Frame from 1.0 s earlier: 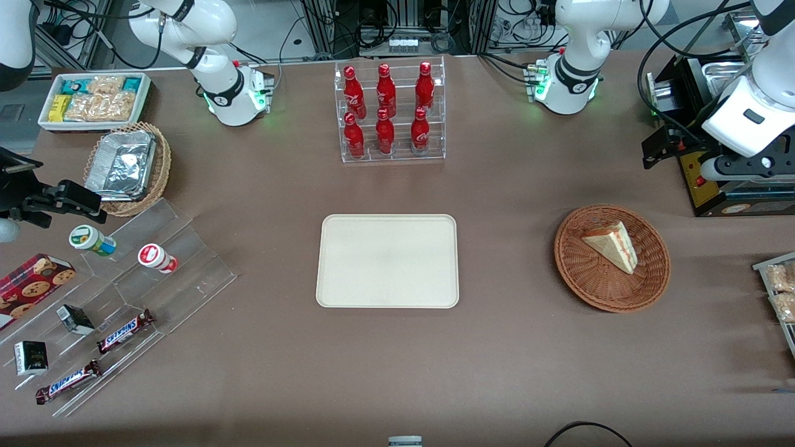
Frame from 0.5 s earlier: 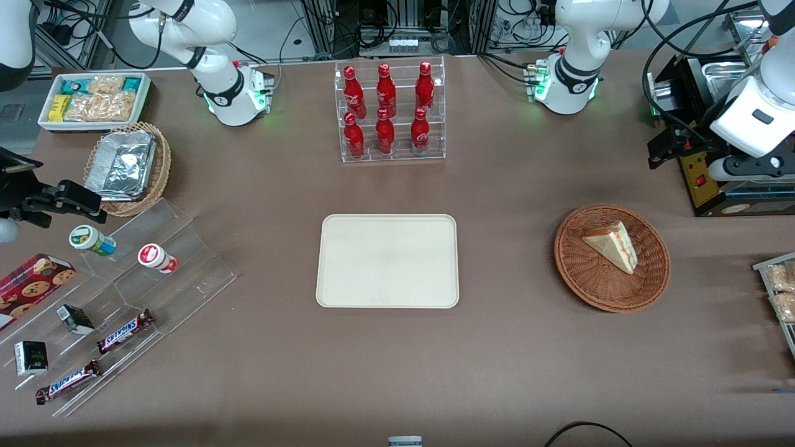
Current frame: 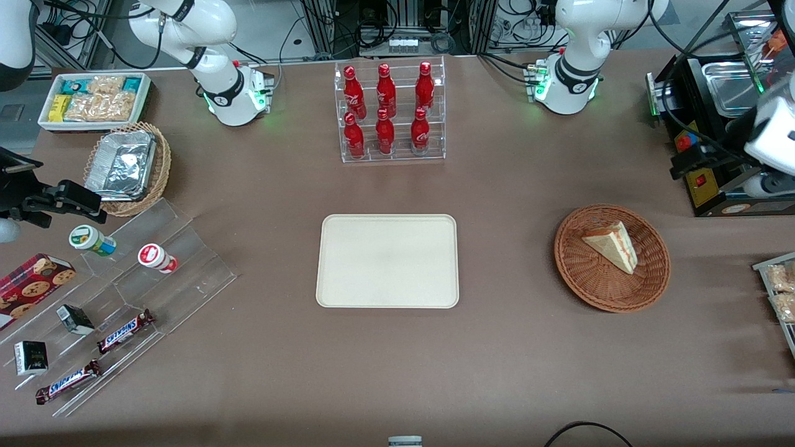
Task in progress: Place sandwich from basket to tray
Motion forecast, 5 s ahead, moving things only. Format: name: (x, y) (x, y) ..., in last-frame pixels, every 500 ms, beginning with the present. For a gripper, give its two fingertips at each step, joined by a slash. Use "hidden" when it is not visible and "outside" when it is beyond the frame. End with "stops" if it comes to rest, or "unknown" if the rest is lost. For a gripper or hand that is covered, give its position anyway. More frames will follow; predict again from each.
triangular sandwich: (612, 246) (612, 246) (612, 246) (612, 246) (612, 246) (612, 246) (610, 248) (590, 256) (514, 259) (438, 262) (420, 261)
gripper: (676, 176)/(725, 166) (668, 208)/(707, 191) (645, 234)/(671, 212) (627, 251)/(647, 227) (613, 257)/(632, 233) (597, 254)/(613, 235) (605, 248)/(614, 238) (581, 256)/(595, 246) (488, 265)/(505, 259) (424, 253)/(440, 251) (418, 255)/(434, 255)

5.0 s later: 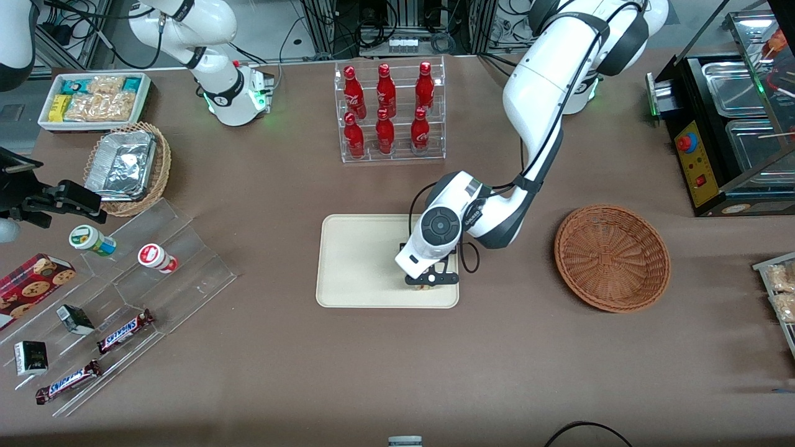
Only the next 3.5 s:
gripper: (418, 255)/(434, 255) (416, 253)/(432, 252) (408, 262)/(437, 259) (480, 272)/(518, 258) (570, 244)/(611, 232) (616, 200)/(662, 190) (635, 170)/(686, 168) (645, 170)/(697, 168)

